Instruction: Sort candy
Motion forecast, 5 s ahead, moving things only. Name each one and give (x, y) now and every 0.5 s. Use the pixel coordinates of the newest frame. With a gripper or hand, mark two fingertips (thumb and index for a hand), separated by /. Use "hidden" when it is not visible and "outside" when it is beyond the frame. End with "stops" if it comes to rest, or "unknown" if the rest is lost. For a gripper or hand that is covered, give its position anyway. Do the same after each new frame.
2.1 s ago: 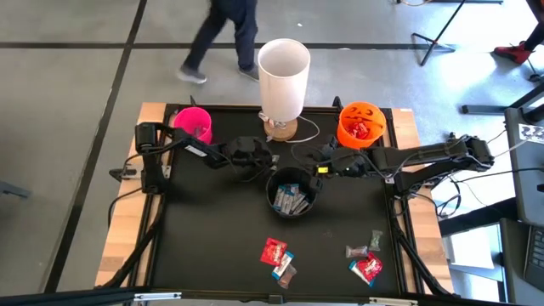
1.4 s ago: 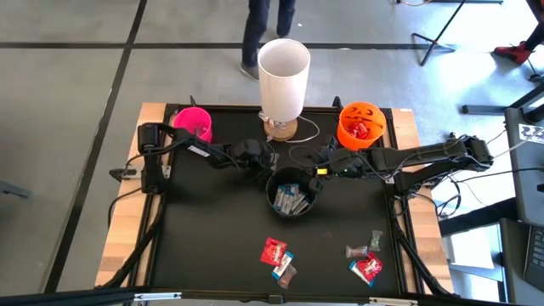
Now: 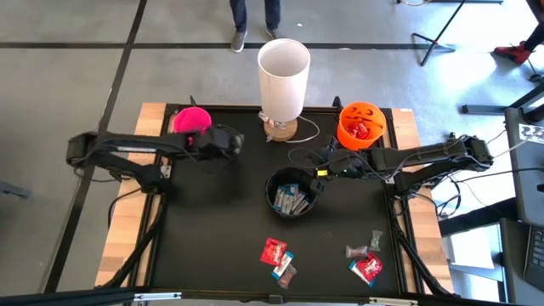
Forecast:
left gripper: (235, 150)/(234, 154) (202, 129)/(203, 133) (193, 124)/(200, 132) (209, 123)/(214, 131) (230, 129)/(232, 137) (245, 153)/(246, 163) (256, 170)/(256, 180) (257, 170)/(257, 181) (258, 171)/(258, 182) (258, 170)/(258, 181) (261, 165)/(262, 177)
right gripper: (299, 164)/(298, 173) (299, 165)/(298, 174) (299, 165)/(298, 174) (306, 160)/(306, 172) (317, 159)/(317, 174) (333, 181)/(334, 196) (345, 204)/(347, 218) (348, 222)/(351, 236) (350, 240)/(356, 254) (352, 244)/(355, 253) (345, 228)/(346, 232)

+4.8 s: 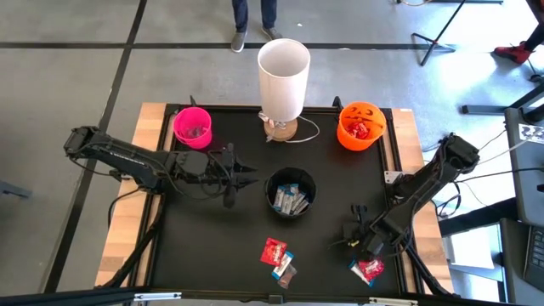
pink candy in clear wrapper: hidden hidden hidden (294, 137) (275, 139) (271, 139) (265, 136) (256, 132) (205, 117) hidden hidden
left gripper: (258, 169)/(258, 180) (265, 160)/(266, 172) (272, 150)/(274, 165) (275, 140)/(279, 155) (274, 135)/(278, 150) (272, 139)/(275, 147) (264, 139)/(266, 142) (253, 135)/(255, 138) (205, 121)/(207, 123) (186, 121)/(195, 126) (206, 124)/(212, 134)
right gripper: (352, 245)/(354, 249) (335, 204)/(336, 208) (318, 162)/(318, 166) (296, 137)/(296, 141) (278, 139)/(277, 142) (274, 139)/(273, 145) (281, 135)/(278, 145) (292, 129)/(286, 145) (301, 132)/(296, 149) (303, 133)/(298, 150) (312, 141)/(309, 159)

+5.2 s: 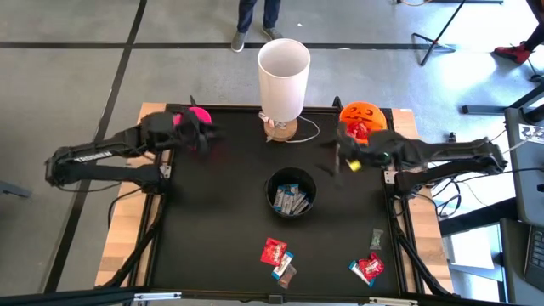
red candy packet: (371, 266) (371, 266) (371, 266) (370, 266) (369, 265) (363, 259) (342, 244) (330, 235) stops
left gripper: (218, 126)/(220, 136) (232, 146)/(233, 157) (246, 166)/(246, 177) (254, 176)/(254, 188) (254, 174)/(254, 185) stops
right gripper: (319, 145)/(317, 165) (335, 189)/(338, 205) (351, 232)/(360, 245) (362, 258)/(372, 269) (364, 260)/(370, 268) (361, 257)/(364, 261) (349, 236)/(354, 244) (338, 223)/(346, 236) (329, 224)/(337, 236) (327, 228)/(333, 235) (326, 226)/(331, 232)

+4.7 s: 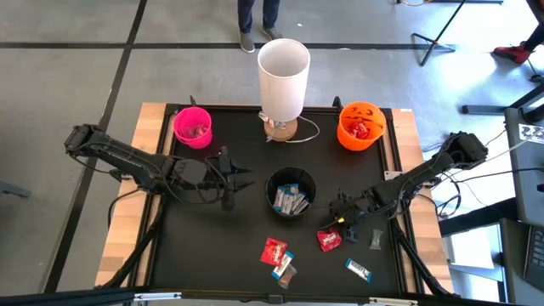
red candy packet: (329, 239) (328, 235) (329, 235) (328, 235) (328, 234) (329, 233) (331, 235) (338, 211) (352, 145) (363, 114) (359, 126)
right gripper: (327, 229)/(332, 234) (326, 224)/(331, 230) (330, 220)/(334, 224) (328, 220)/(336, 229) (325, 222)/(335, 231) (325, 225)/(333, 231) (328, 227)/(331, 230) (336, 204)/(337, 207) (355, 146)/(353, 149) (367, 115)/(364, 118) (356, 110)/(350, 118)
hand on the right: outside outside outside outside outside outside outside outside (3, 181)/(8, 172) (56, 90)/(58, 81) (156, 29)/(158, 21)

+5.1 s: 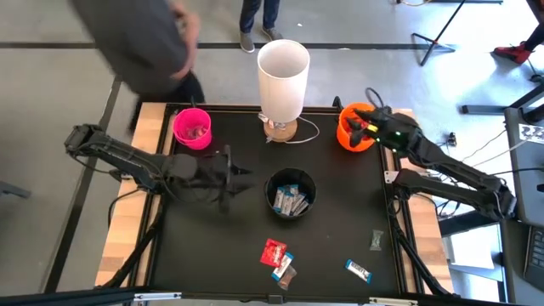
left gripper: (255, 173)/(255, 184) (269, 223)/(265, 238) (282, 246)/(276, 262) (282, 247)/(276, 263) (283, 247)/(276, 264) (283, 248)/(276, 264) (282, 248)/(276, 264) (282, 249)/(275, 264) (280, 246)/(273, 261) stops
right gripper: (354, 110)/(346, 119) (346, 119)/(340, 130) (344, 122)/(339, 133) (343, 123)/(338, 135) (342, 124)/(338, 136) stops
hand on the right: (178, 18)/(179, 10) (274, 3)/(281, 1) outside outside outside outside outside outside outside outside outside

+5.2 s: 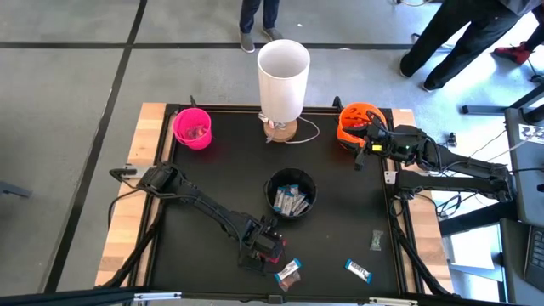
red candy packet: (273, 250) (275, 252) hidden hidden (308, 197) (317, 160) (320, 147) (321, 141) (331, 132) (349, 122) (359, 120)
left gripper: (280, 245)/(273, 258) (277, 251)/(275, 255) (281, 248)/(280, 252) (286, 245)/(284, 248) (301, 207)/(301, 211) (315, 159)/(315, 163) (317, 146)/(317, 150) (318, 141)/(318, 145) (311, 139)/(311, 147) (299, 140)/(299, 155) (288, 141)/(289, 160)
right gripper: (342, 128)/(337, 139) (342, 128)/(337, 139) (341, 131)/(338, 142) (341, 134)/(338, 145) (337, 145)/(335, 158) (324, 146)/(324, 159) (322, 143)/(322, 154) (323, 141)/(323, 147) (334, 134)/(333, 138) (350, 124)/(349, 128) (360, 118)/(356, 124)

